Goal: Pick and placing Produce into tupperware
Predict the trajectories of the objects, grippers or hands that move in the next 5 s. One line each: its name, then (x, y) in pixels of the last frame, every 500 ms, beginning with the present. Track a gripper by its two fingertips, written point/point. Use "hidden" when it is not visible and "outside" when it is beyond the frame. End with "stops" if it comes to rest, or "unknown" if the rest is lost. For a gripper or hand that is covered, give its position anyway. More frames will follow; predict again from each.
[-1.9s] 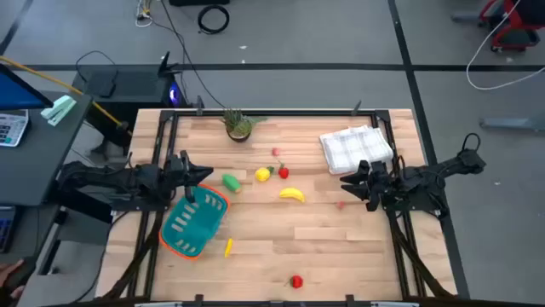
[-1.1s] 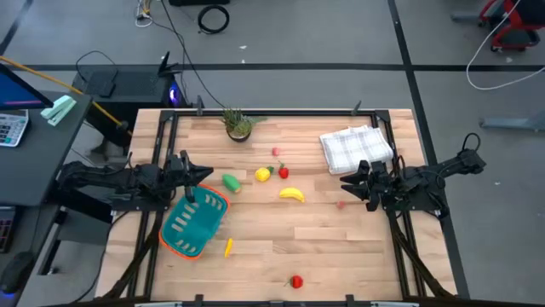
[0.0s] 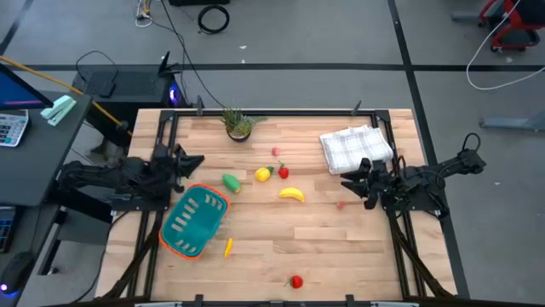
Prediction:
small pink fruit: (341, 205) (341, 205) (341, 205) (341, 205) (341, 205) hidden hidden hidden hidden (277, 142) (237, 159)
robot's left gripper: (203, 155)/(203, 156) (188, 125)/(188, 126) (227, 113)/(227, 114) (219, 96)/(221, 98) (210, 104)/(211, 105) (209, 103)/(210, 104) (209, 103)/(210, 104) (206, 97)/(208, 99) (207, 97)/(208, 99) (207, 98)/(208, 98) (197, 90)/(199, 92)
robot's right gripper: (341, 182)/(340, 175) (364, 140)/(360, 141) (362, 141)/(360, 141) (361, 141)/(361, 135) (334, 187)/(346, 178) (338, 209)/(352, 207) (336, 205)/(349, 205) (333, 206)/(345, 205) (337, 202)/(339, 202) (287, 168)/(287, 168) (232, 156)/(233, 155)

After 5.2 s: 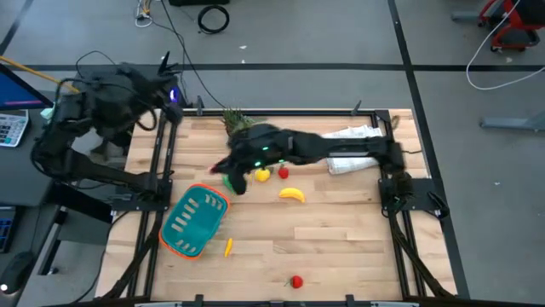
small pink fruit: (211, 171) (208, 208) (211, 222) (209, 226) stops
robot's left gripper: (176, 77)/(177, 78) (165, 77)/(166, 78) (167, 79)/(169, 80) (166, 81)/(168, 82) stops
robot's right gripper: (211, 172)/(211, 171) (208, 210)/(209, 209) (207, 218)/(207, 211) (215, 181)/(219, 170) (267, 128)/(274, 121) (270, 148)/(277, 143) (271, 157)/(277, 151) (271, 155)/(277, 149) (275, 158)/(282, 152) (271, 156)/(277, 151) (264, 159)/(265, 158)

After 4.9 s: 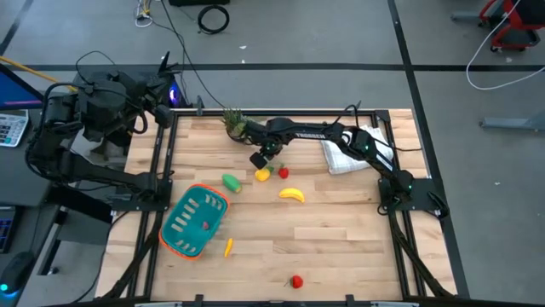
small pink fruit: hidden hidden (203, 200) hidden hidden hidden hidden (215, 211) stops
robot's left gripper: (166, 84)/(167, 84) (166, 84)/(167, 84) (166, 83)/(167, 84) (166, 83)/(167, 84) (166, 83)/(168, 84) (165, 84)/(168, 85) (169, 90)/(171, 92) (173, 92)/(175, 93) stops
robot's right gripper: (268, 156)/(269, 155) (220, 156)/(220, 155) (203, 203)/(203, 202) (210, 214)/(210, 213) (209, 216)/(211, 209) (203, 201)/(206, 189) (248, 166)/(251, 155) (288, 184)/(290, 171) (295, 196)/(298, 183) (291, 200)/(293, 188) (291, 197)/(293, 185)

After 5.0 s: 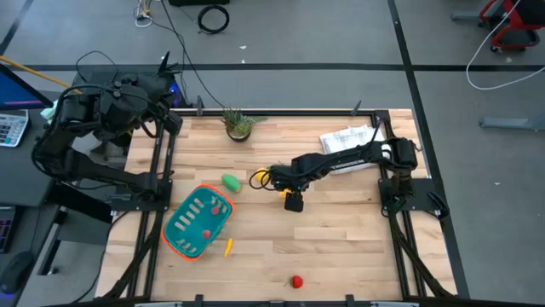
small pink fruit: (215, 211) (215, 211) (215, 211) (215, 211) (215, 211) hidden hidden hidden hidden hidden (225, 219)
yellow banana: (292, 194) (292, 194) (291, 195) (280, 189) (239, 167) (202, 195) (205, 220) (207, 217) (209, 215) stops
robot's right gripper: (291, 197)/(293, 185) (289, 199)/(291, 187) (287, 198)/(288, 190) (275, 191)/(277, 184) (232, 168)/(233, 160) (194, 197)/(194, 189) (201, 227)/(200, 218) (201, 221)/(201, 212) (203, 215)/(203, 205) (205, 212)/(205, 200) (200, 196)/(201, 183)

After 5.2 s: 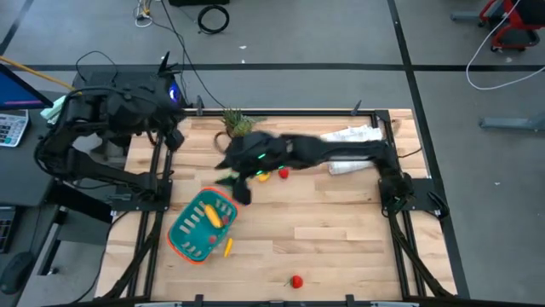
robot's left gripper: (186, 112)/(189, 115) (216, 134)/(216, 147) (234, 157)/(230, 168) (237, 167)/(234, 177) (217, 181)/(214, 189) (232, 174)/(228, 183) (233, 174)/(228, 186) (233, 174)/(228, 186) (241, 180)/(235, 191) stops
robot's right gripper: (215, 180)/(216, 166) (275, 139)/(276, 124) (301, 148)/(304, 135) (303, 159)/(306, 146) (303, 154)/(307, 140) (303, 143)/(309, 130) stops

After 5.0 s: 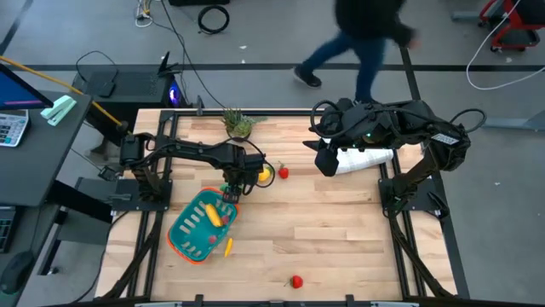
green cucumber: (231, 186) (230, 186) (229, 186) (232, 180) (222, 177) (204, 203) (195, 229) (198, 236) stops
robot's left gripper: (239, 180)/(237, 192) (238, 182)/(237, 193) (239, 182)/(238, 191) (241, 177)/(240, 186) (230, 169)/(231, 178) (217, 195)/(222, 203) (201, 222)/(208, 228) (201, 226)/(207, 232) (198, 220)/(204, 233) (228, 201)/(234, 214) (259, 155)/(267, 164)

